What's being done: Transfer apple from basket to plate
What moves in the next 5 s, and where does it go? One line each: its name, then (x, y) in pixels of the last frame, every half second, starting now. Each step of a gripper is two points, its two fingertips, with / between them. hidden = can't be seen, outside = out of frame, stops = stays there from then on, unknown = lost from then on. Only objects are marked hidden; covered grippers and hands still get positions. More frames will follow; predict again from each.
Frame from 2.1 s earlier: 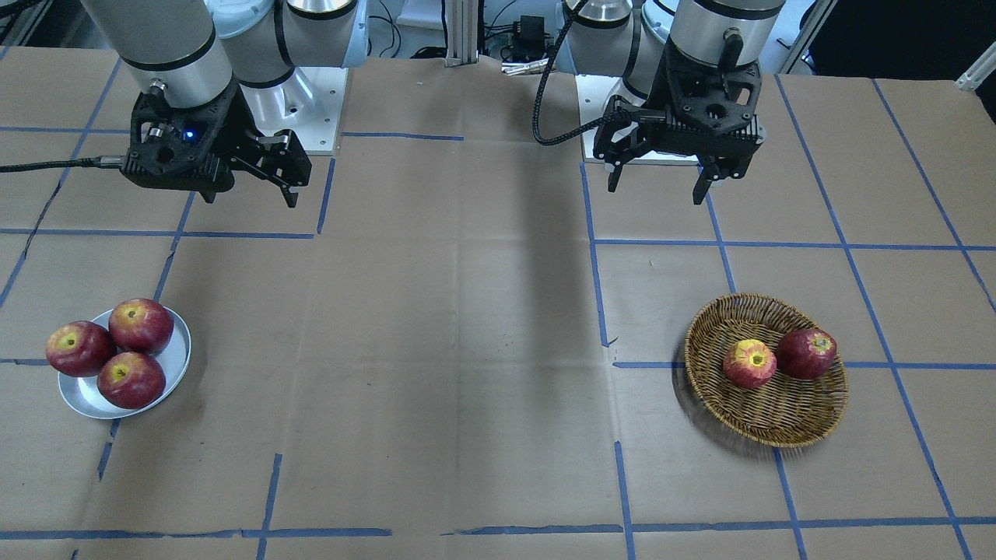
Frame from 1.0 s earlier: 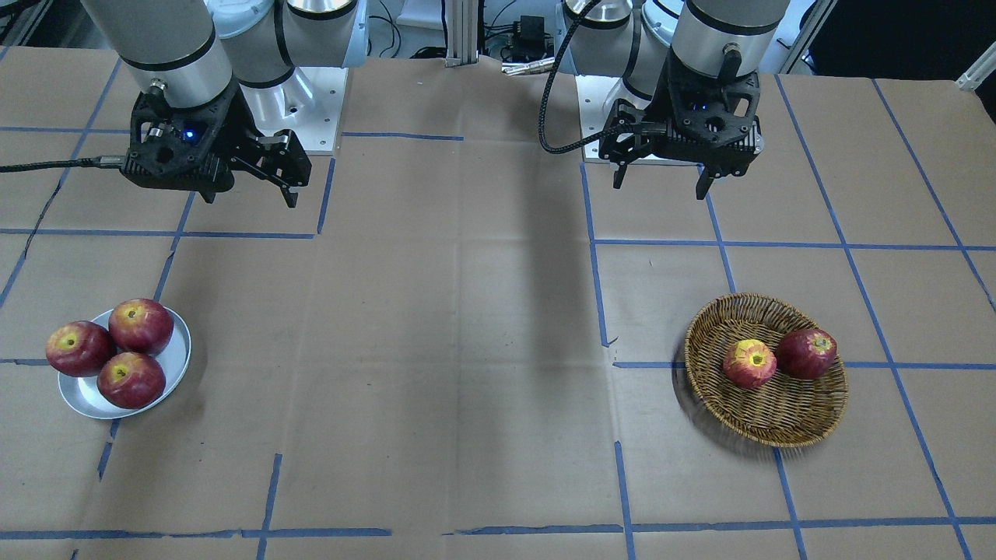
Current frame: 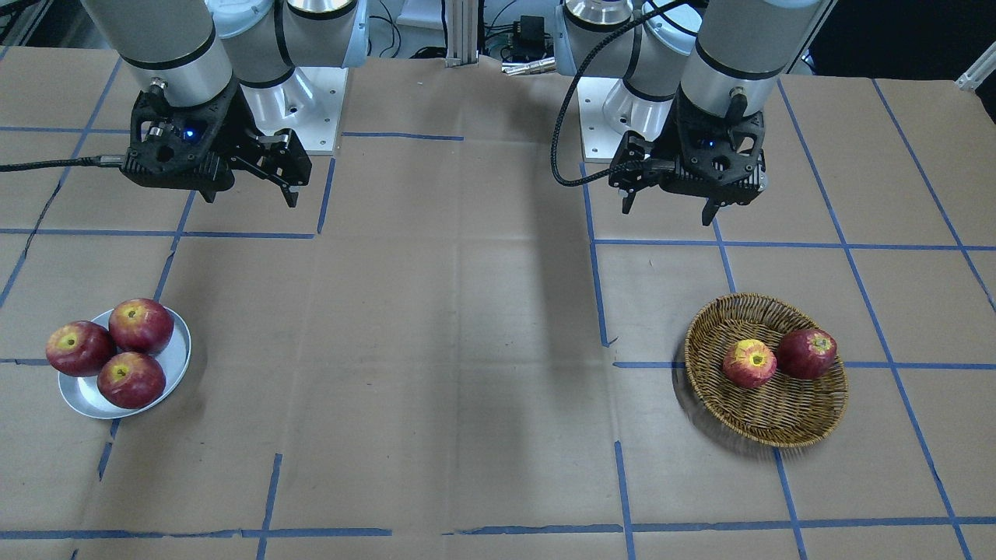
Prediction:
red-yellow apple: (750, 364) (750, 364) (750, 364) (750, 364) (750, 364) (750, 364) (750, 364) (747, 365) (735, 370) (722, 374) (635, 371)
robot's left gripper: (701, 221)/(629, 210) (734, 275)/(668, 257) (776, 332)/(714, 308) (792, 362)/(737, 329) (783, 371)/(732, 337) (773, 378)/(724, 344) (770, 382)/(722, 349) (763, 381)/(723, 353) (756, 379)/(727, 360) (747, 386)/(714, 369) (620, 371)/(585, 362)

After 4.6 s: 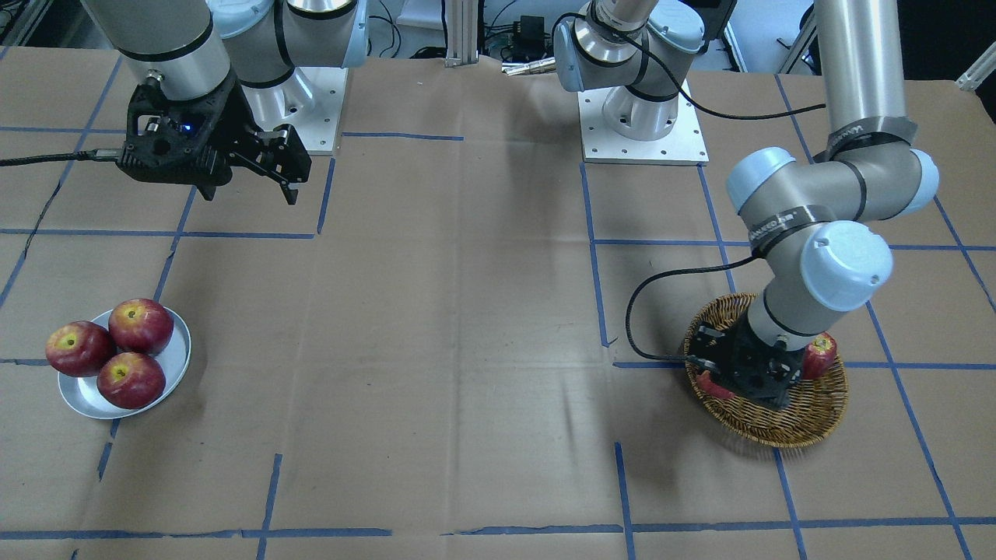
red-yellow apple: (721, 375) (621, 370) (521, 366) (456, 362) stops
robot's left gripper: (734, 386)/(701, 370) (598, 367)/(563, 359) (486, 376)/(452, 371) (466, 382)/(433, 377) (468, 377)/(435, 373) (473, 370)/(441, 365) (481, 369)/(435, 363) (517, 337)/(455, 329) (661, 219)/(589, 212) (729, 176)/(654, 172) (723, 176)/(648, 170)
robot's right gripper: (291, 198)/(217, 194) (290, 197)/(215, 194) (291, 198)/(216, 195) (289, 200)/(214, 197) (285, 202)/(210, 198) (284, 201)/(207, 198) (285, 200)/(208, 197) (286, 201)/(209, 198) (291, 213)/(215, 209) (371, 255)/(297, 250) (484, 323)/(417, 317)

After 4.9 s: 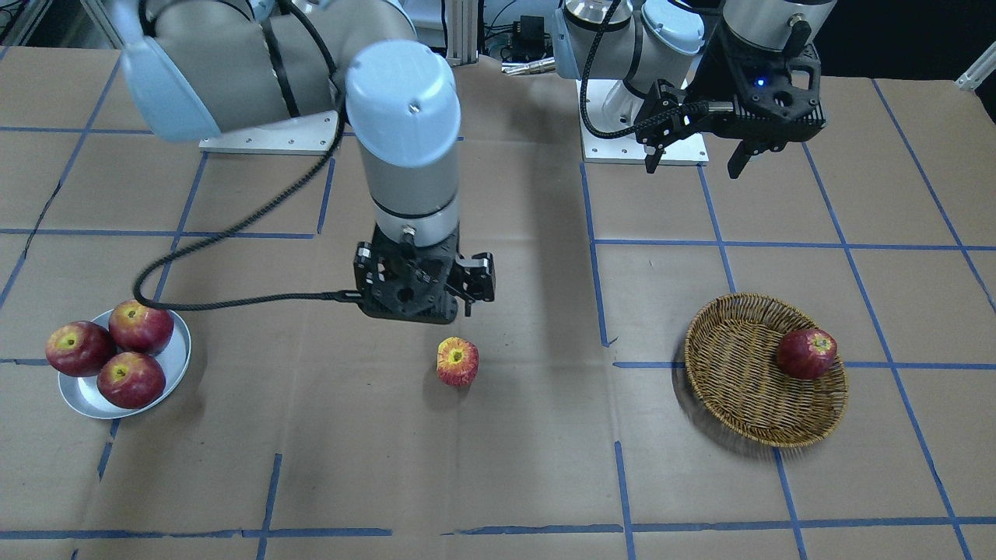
red-yellow apple: (456, 362) (456, 362) (456, 362) (455, 364) (454, 365) (412, 362) (263, 351) (114, 339) (66, 333) (80, 330) (87, 331)
robot's left gripper: (726, 175)/(651, 170) (710, 177)/(637, 172) (682, 173)/(610, 164) stops
robot's right gripper: (465, 306)/(395, 300) (489, 346)/(427, 342) (481, 359)/(423, 356) (483, 362)/(427, 360) (474, 366)/(440, 365) (446, 353)/(409, 352) (269, 351)/(226, 354) (107, 341)/(62, 350) (112, 331)/(73, 340) stops

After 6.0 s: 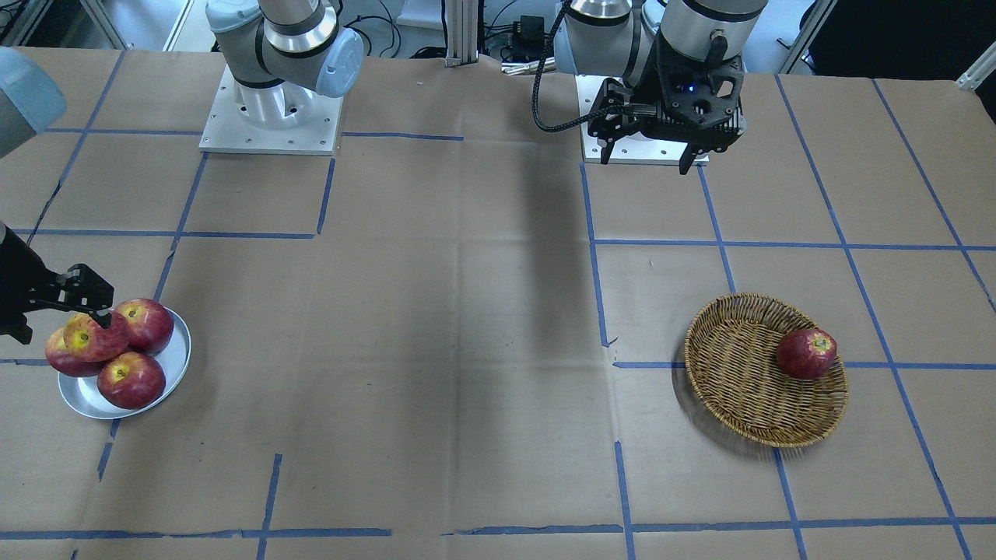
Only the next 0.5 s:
robot's right gripper: (110, 323)/(37, 337) (149, 271)/(67, 281)

